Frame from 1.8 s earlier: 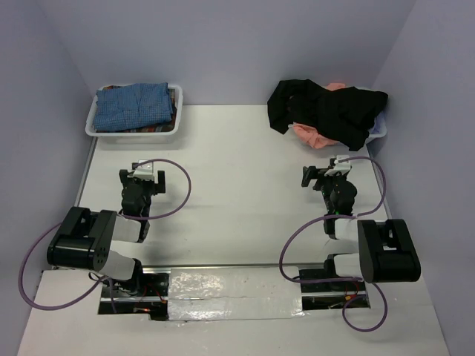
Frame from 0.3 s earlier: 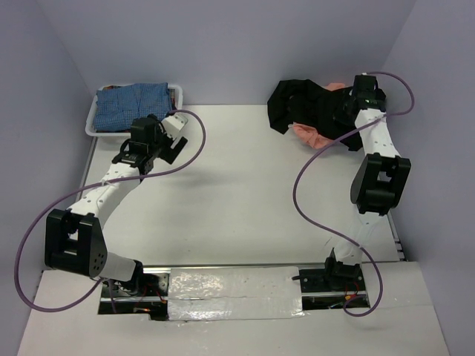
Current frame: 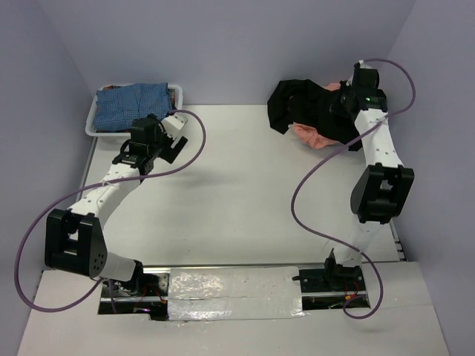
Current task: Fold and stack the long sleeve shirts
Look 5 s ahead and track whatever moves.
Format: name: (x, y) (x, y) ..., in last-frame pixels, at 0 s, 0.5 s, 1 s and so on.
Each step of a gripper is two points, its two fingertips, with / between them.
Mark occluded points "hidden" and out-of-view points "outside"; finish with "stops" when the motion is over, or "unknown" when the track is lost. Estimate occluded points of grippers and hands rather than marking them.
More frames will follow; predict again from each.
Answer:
black long sleeve shirt: (327, 111) (327, 111) (327, 111) (324, 108) (230, 91) (212, 194) (213, 196) (212, 193) (209, 194) (205, 199) (204, 199)
robot's left gripper: (155, 132)/(175, 147) (155, 131)/(175, 145) (156, 134)/(176, 148) (155, 136)/(176, 150) (146, 126)/(169, 137) (136, 104)/(160, 117) (173, 159)/(185, 179) (173, 198)/(173, 198) (184, 123)/(194, 136) (194, 156)/(201, 176) (189, 218)/(186, 237)
robot's right gripper: (332, 107)/(332, 107) (333, 57)/(361, 63) (323, 122)/(341, 128) (341, 103)/(341, 103) (254, 32)/(254, 32) (229, 105)/(249, 102) (266, 149)/(275, 150) (268, 185)/(272, 185) (218, 213)/(231, 204) (259, 191)/(277, 194) (264, 193)/(268, 193)

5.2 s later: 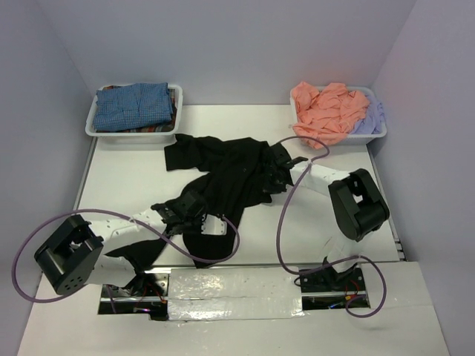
black long sleeve shirt: (205, 198) (214, 159) (234, 159) (232, 181) (232, 184) (232, 185) (237, 165) (259, 138) (260, 159) (256, 169) (256, 169)
robot's left gripper: (192, 220)/(192, 220) (155, 120)/(155, 120) (152, 109)/(152, 109) (158, 140)/(171, 154) (156, 189)/(159, 205) (158, 191)/(160, 205) (152, 131)/(152, 131) (132, 92)/(132, 92) (144, 117)/(144, 117) (154, 150)/(154, 150) (155, 149)/(155, 149)
robot's right gripper: (267, 192)/(267, 192) (288, 138)/(288, 138) (309, 141)/(309, 141) (296, 151)/(296, 151) (294, 153)/(294, 153) (292, 159)/(292, 159) (316, 117)/(316, 117) (357, 97)/(357, 97) (321, 95)/(331, 95) (306, 139)/(314, 141) (286, 180)/(301, 185)

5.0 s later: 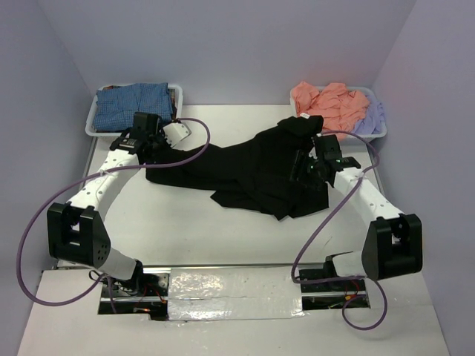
black long sleeve shirt: (256, 169) (256, 169) (256, 169) (247, 121) (263, 112) (258, 143) (246, 169) (237, 186) (237, 179) (237, 172) (237, 172)
robot's left gripper: (155, 149)/(155, 149) (155, 149)/(155, 149) (155, 149)/(155, 149) (135, 75)/(135, 75) (136, 72)/(136, 72) (147, 188)/(147, 188) (143, 220)/(143, 220) (146, 220)/(146, 220) (153, 189)/(153, 189) (146, 181)/(146, 181) (135, 167)/(145, 175)
robot's right gripper: (286, 180)/(301, 185) (286, 188)/(302, 193) (290, 193)/(290, 193) (291, 53)/(291, 53) (329, 39)/(329, 39) (311, 174)/(311, 174) (312, 204)/(312, 204) (301, 209)/(301, 209) (301, 161)/(301, 161) (299, 146)/(299, 146) (287, 130)/(302, 136)

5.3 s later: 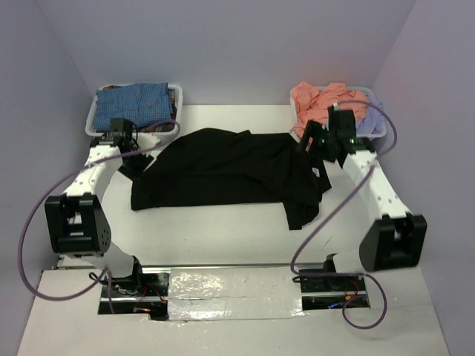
black long sleeve shirt: (237, 172) (237, 172) (231, 180) (229, 180) (229, 179) (229, 179) (229, 179) (229, 179) (227, 183) (237, 137) (241, 128)
robot's left gripper: (127, 171)/(137, 179) (137, 199)/(147, 207) (134, 213)/(134, 213) (133, 206)/(133, 206) (133, 200)/(133, 200) (132, 206)/(132, 206) (133, 206)/(133, 206) (133, 209)/(133, 209) (131, 212)/(131, 212) (145, 129)/(145, 129) (133, 58)/(133, 58)
robot's right gripper: (297, 149)/(316, 155) (293, 200)/(311, 207) (304, 213)/(304, 213) (308, 205)/(308, 205) (276, 134)/(286, 137) (284, 167)/(292, 169) (292, 193)/(308, 207) (300, 195)/(304, 200) (315, 202)/(315, 202) (314, 128)/(314, 128) (338, 29)/(338, 29)

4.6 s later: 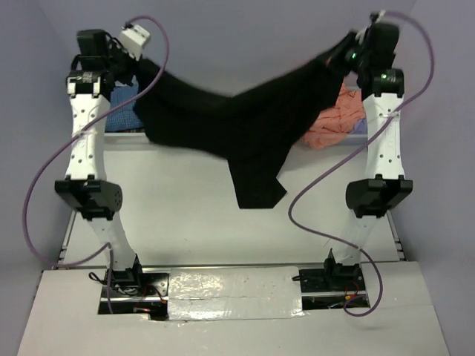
black long sleeve shirt: (241, 120) (241, 130) (239, 151) (234, 175) (240, 162) (264, 87) (264, 101) (245, 163) (234, 189) (234, 193) (232, 196)
robot's left gripper: (136, 68)/(136, 68) (139, 91)/(139, 91) (137, 191)/(137, 191) (136, 200)/(136, 200) (150, 171)/(150, 171) (148, 40)/(148, 40) (154, 74)/(154, 74) (143, 180)/(143, 180) (127, 231)/(127, 231) (119, 219)/(123, 242) (140, 144)/(149, 154)
robot's right gripper: (319, 56)/(319, 56) (330, 66)/(330, 66) (311, 190)/(311, 190) (310, 202)/(310, 202) (307, 168)/(307, 168) (344, 14)/(344, 14) (334, 57)/(334, 57) (313, 172)/(313, 172) (309, 222)/(309, 222) (321, 212)/(328, 224) (331, 193)/(333, 196)

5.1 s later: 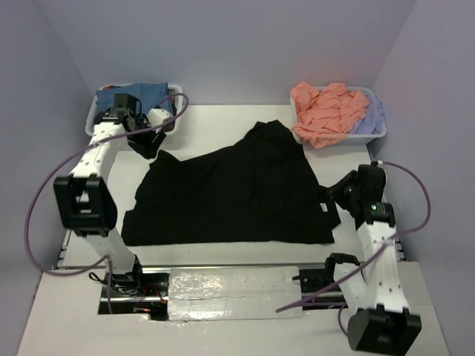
robot's left gripper: (145, 147)/(155, 156) (147, 160)/(163, 166) (152, 167)/(152, 167) (138, 159)/(146, 161) (151, 149)/(161, 154) (172, 171)/(176, 174) (171, 169)/(172, 170) (169, 171)/(169, 171) (171, 167)/(174, 169) (172, 169)/(172, 169) (165, 171)/(166, 172)
robot's right gripper: (328, 189)/(332, 194) (316, 185)/(329, 196) (319, 197)/(319, 197) (318, 196)/(319, 197) (320, 183)/(325, 187) (320, 192)/(326, 196) (321, 197)/(327, 202) stops

